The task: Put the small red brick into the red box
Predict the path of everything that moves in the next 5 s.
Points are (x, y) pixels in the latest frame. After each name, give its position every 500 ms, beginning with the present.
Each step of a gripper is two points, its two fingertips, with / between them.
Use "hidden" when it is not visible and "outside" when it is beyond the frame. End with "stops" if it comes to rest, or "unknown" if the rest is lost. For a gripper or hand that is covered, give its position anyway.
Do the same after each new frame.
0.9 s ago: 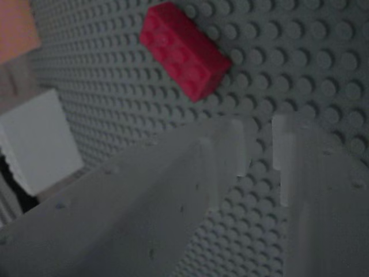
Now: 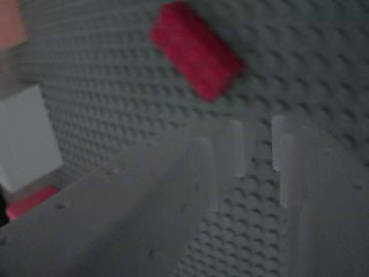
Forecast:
small red brick: (196, 51) (195, 82) (195, 113) (209, 138) (231, 148) (232, 150) (232, 150) (246, 139) (317, 78) hidden hidden
white robot gripper: (249, 118)/(277, 117) (199, 117)/(277, 116) (148, 116)/(277, 116) (141, 115)/(277, 115) (178, 115)/(277, 115) (183, 115)/(277, 115) (184, 116)/(278, 115) (192, 117)/(278, 115) (228, 120)/(277, 115) (241, 120)/(277, 116) (248, 119)/(277, 117)

